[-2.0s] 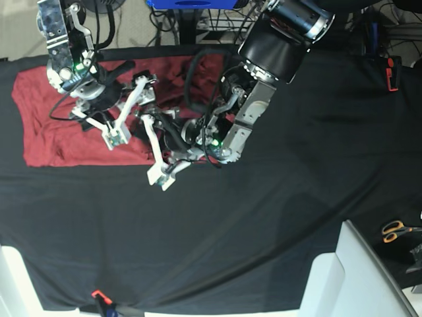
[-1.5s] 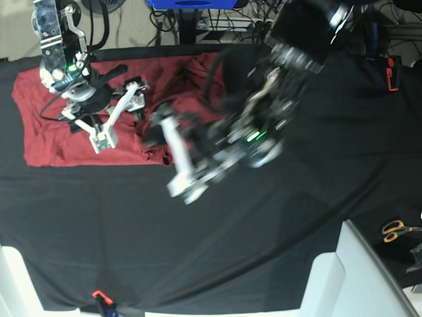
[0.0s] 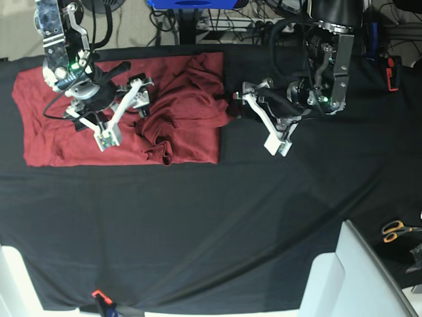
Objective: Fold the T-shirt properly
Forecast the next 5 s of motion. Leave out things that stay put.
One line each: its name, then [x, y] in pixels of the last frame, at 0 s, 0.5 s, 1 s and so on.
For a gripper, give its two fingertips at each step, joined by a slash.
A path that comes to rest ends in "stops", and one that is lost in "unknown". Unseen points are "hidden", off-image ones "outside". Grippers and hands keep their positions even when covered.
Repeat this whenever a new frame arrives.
robot's left gripper: [253, 118]/[232, 114] [253, 122]/[232, 119] [248, 121]/[221, 117] [241, 121]/[226, 120] [232, 125]/[231, 125] [202, 130]/[201, 130] [148, 120]/[147, 119] [117, 108]/[116, 107] [112, 105]/[111, 105] [105, 129]/[95, 117] [162, 135]/[162, 135]
robot's right gripper: [146, 120]/[113, 130] [146, 120]/[113, 131] [144, 111]/[112, 121] [151, 113]/[119, 122] [149, 118]/[117, 127] [149, 121]/[116, 130] [117, 142]/[84, 143] [77, 147]/[47, 140] [77, 146]/[47, 139] [77, 151]/[47, 144] [77, 147]/[47, 141]

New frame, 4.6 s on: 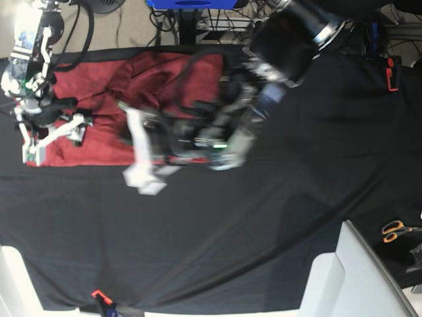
robot's left gripper: [116, 134]/[111, 130] [166, 136]/[165, 136] [171, 142]/[171, 142] [135, 148]/[135, 148] [115, 167]/[115, 167] [140, 158]/[139, 158] [123, 158]/[123, 158] [271, 166]/[271, 166] [348, 123]/[348, 123] [343, 121]/[343, 121] [343, 117]/[343, 117]
robot's right gripper: [77, 149]/[47, 143] [78, 147]/[47, 141] [77, 148]/[47, 142] [77, 150]/[47, 143] [77, 150]/[47, 143] [77, 150]/[47, 144] [78, 151]/[48, 144] [132, 163]/[98, 170] [147, 165]/[116, 170] [136, 165]/[128, 166] [111, 160]/[110, 160]

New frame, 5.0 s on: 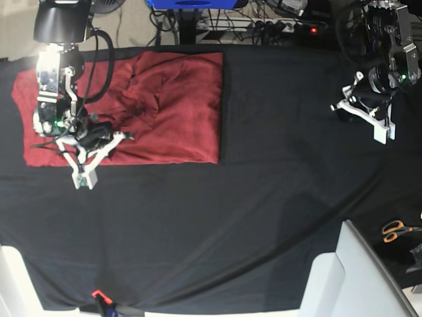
robot's left gripper: [343, 118]/[343, 118] [344, 119]/[343, 119] [364, 111]/[364, 111] [391, 104]/[391, 104] [391, 103]/[391, 103] [388, 96]/[388, 96] [389, 97]/[388, 97] [389, 97]/[389, 97] [388, 97]/[388, 97] [388, 100]/[388, 100] [387, 101]/[387, 101]
robot's right gripper: [111, 158]/[110, 158] [106, 152]/[105, 152] [106, 152]/[80, 149] [113, 110]/[87, 110] [119, 99]/[95, 98] [111, 101]/[111, 101] [110, 119]/[109, 119] [119, 135]/[119, 136] [119, 121]/[118, 121] [101, 114]/[97, 114] [116, 116]/[95, 118]

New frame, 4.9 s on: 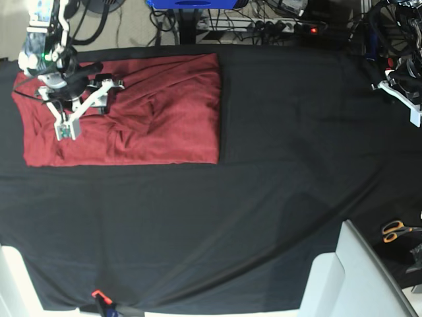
robot's right gripper: [107, 114]/[87, 114] [133, 127]/[112, 129] [128, 126]/[108, 128] [118, 120]/[117, 120] [115, 113]/[114, 113] [115, 103]/[114, 103] [116, 83]/[115, 83] [105, 81]/[104, 81] [109, 81]/[108, 81] [91, 97]/[83, 97] [128, 101]/[99, 105]

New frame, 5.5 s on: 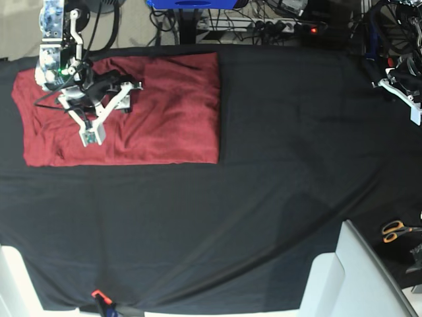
robot's left gripper: [388, 99]/[388, 99] [387, 97]/[387, 97] [387, 97]/[387, 97] [387, 97]/[387, 97] [387, 97]/[387, 97] [392, 93]/[392, 93] [387, 85]/[387, 85] stops
robot's right gripper: [128, 114]/[105, 116] [117, 116]/[115, 116] [116, 131]/[114, 131] [114, 141]/[113, 141] [120, 136]/[108, 136] [39, 162]/[15, 157] [19, 125]/[6, 110] [28, 133]/[18, 117] [33, 128]/[17, 117] [37, 129]/[25, 116] [54, 120]/[38, 113]

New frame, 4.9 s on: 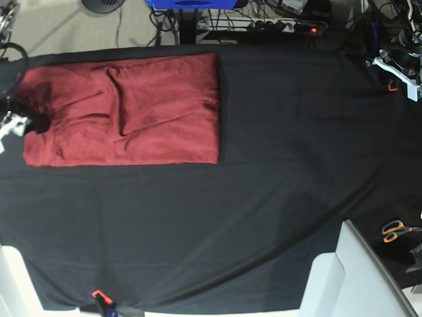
red T-shirt: [121, 111] [122, 111] [124, 111] [125, 111] [126, 111] [130, 110] [144, 109] [148, 109] [156, 109] [164, 110] [166, 110]
robot's right gripper: [48, 124]/[33, 115] [64, 115]/[47, 109] [71, 114]/[53, 108] [69, 111]/[58, 108] [70, 110]/[62, 107] [70, 109]/[68, 108] [97, 97]/[96, 97] [91, 122]/[89, 122] [119, 120]/[117, 121] [147, 117]/[145, 117] [158, 114]/[156, 114]

